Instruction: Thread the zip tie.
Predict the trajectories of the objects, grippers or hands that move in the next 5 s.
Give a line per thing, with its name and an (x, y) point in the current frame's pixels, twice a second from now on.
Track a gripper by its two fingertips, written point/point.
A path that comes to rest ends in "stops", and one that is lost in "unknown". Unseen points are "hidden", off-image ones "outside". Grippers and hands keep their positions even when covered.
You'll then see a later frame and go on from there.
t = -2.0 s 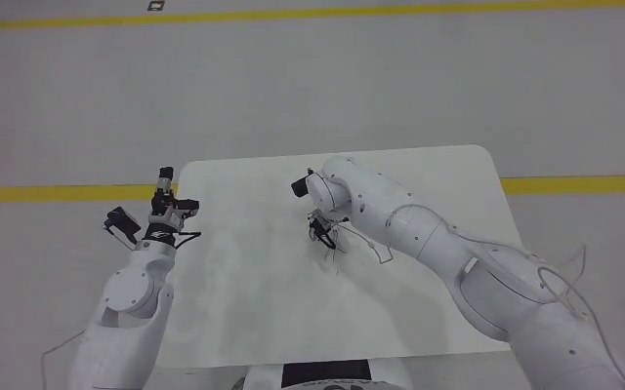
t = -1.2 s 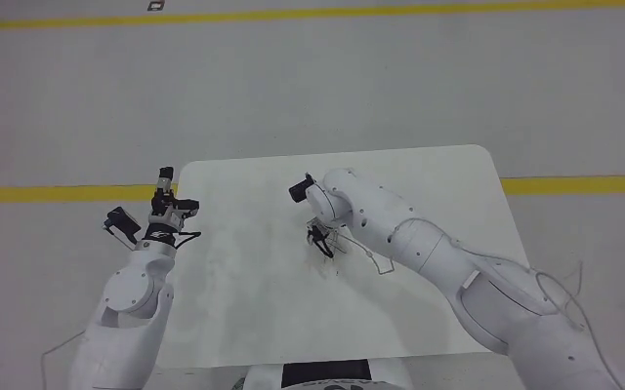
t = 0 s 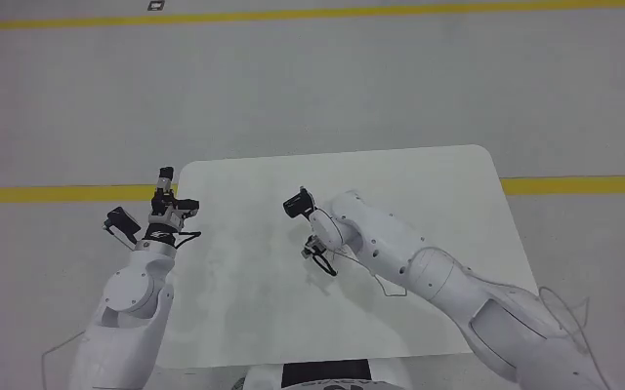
robot's right gripper: (300, 259)/(343, 230) (310, 253)/(335, 236) (322, 247)/(338, 237) (325, 251)/(336, 244) (327, 255)/(335, 250) (325, 254)/(338, 247) (329, 253)/(335, 249) (329, 247)/(329, 247) (329, 245)/(329, 244) stops

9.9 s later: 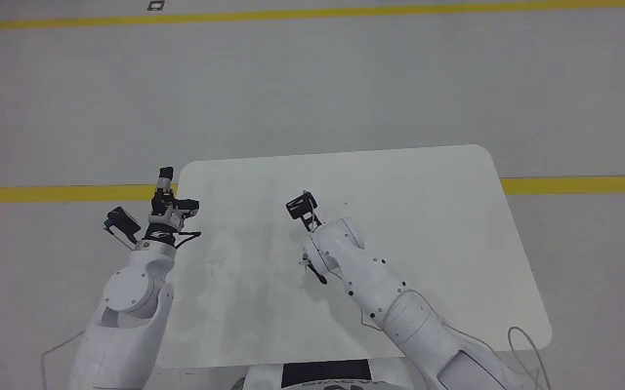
black zip tie: hidden hidden (317, 233) (318, 228) (325, 209) (332, 203) (340, 197) (339, 192) (332, 185) (328, 183) (323, 183)
robot's left gripper: (189, 205)/(166, 171) (189, 205)/(166, 171) (189, 205)/(166, 171) (189, 198)/(167, 166) (191, 183)/(177, 164) (224, 190)/(236, 186) (239, 197)/(260, 203) (241, 201)/(264, 211) (254, 203)/(286, 225) (258, 201)/(292, 227) (261, 200)/(296, 227)
robot's right gripper: (324, 238)/(324, 238) (321, 232)/(322, 232) (316, 231)/(317, 231) (317, 226)/(318, 226) (322, 209)/(323, 209) (334, 197)/(335, 197) (338, 195)/(339, 195) (337, 191)/(338, 191) (332, 183)/(333, 183) (326, 179)/(326, 180) (322, 181)/(322, 182)

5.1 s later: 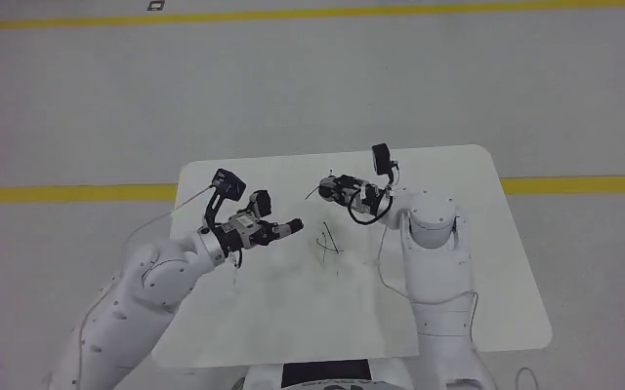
black zip tie: (320, 185) (316, 188) (309, 192) (308, 193) (306, 195) (303, 197) (300, 200) stops
robot's left gripper: (264, 198)/(299, 226) (268, 193)/(302, 222) (275, 195)/(308, 222) (270, 190)/(306, 220) (281, 196)/(301, 214) (290, 204)/(296, 209) stops
robot's right gripper: (320, 183)/(320, 184) (316, 185)/(316, 186) (308, 190)/(308, 190) (307, 191)/(307, 192) (305, 193)/(305, 194) (304, 195)/(304, 195) (300, 197)/(300, 197) (300, 198)/(300, 199) (299, 198)/(299, 199) (300, 180)/(312, 212) (309, 176)/(323, 211)

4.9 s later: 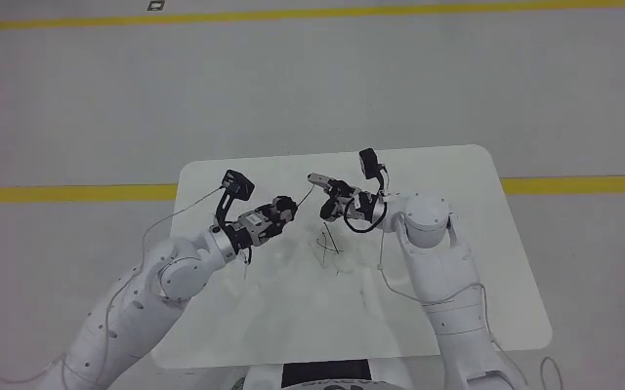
black zip tie: (300, 202) (290, 200) (272, 204) (269, 205) (259, 224) stops
robot's left gripper: (294, 205)/(294, 205) (284, 203)/(284, 203) (267, 208)/(267, 208) (263, 209)/(263, 209) (247, 232)/(246, 232) (252, 234)/(252, 234) stops
robot's right gripper: (309, 176)/(323, 211) (310, 175)/(324, 211) (316, 177)/(319, 213) (317, 180)/(318, 216) (321, 181)/(308, 218) (318, 180)/(305, 216) (316, 177)/(303, 211) (305, 185)/(295, 212) (293, 194)/(290, 204) (288, 199)/(286, 207) (284, 205)/(283, 208)

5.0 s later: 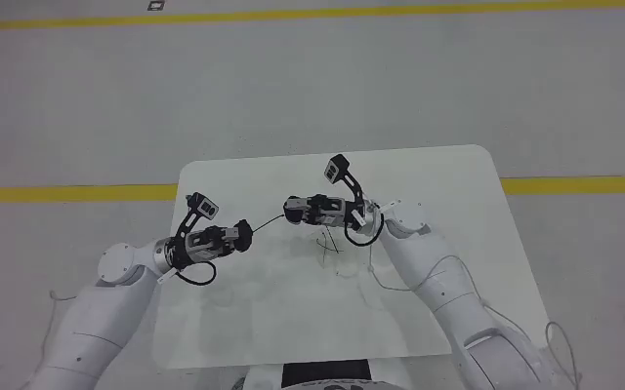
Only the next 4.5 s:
black zip tie: (261, 227) (261, 227) (261, 227) (261, 227) (266, 221) (270, 216) (262, 212) (256, 214) (252, 227) (253, 223)
robot's left gripper: (252, 233)/(251, 232) (252, 233)/(251, 232) (252, 233)/(251, 232) (252, 233)/(251, 232) (252, 233)/(251, 232) (256, 245)/(230, 222) (262, 247)/(230, 222) (266, 244)/(237, 220) (264, 244)/(237, 222) (265, 243)/(243, 225)
robot's right gripper: (284, 205)/(283, 208) (283, 208)/(282, 211) (281, 212)/(280, 217) (280, 214)/(280, 215) (282, 210)/(282, 211) (286, 204)/(285, 204) (281, 199)/(281, 199) (274, 202)/(274, 202) (267, 217)/(267, 217) (269, 210)/(269, 211)

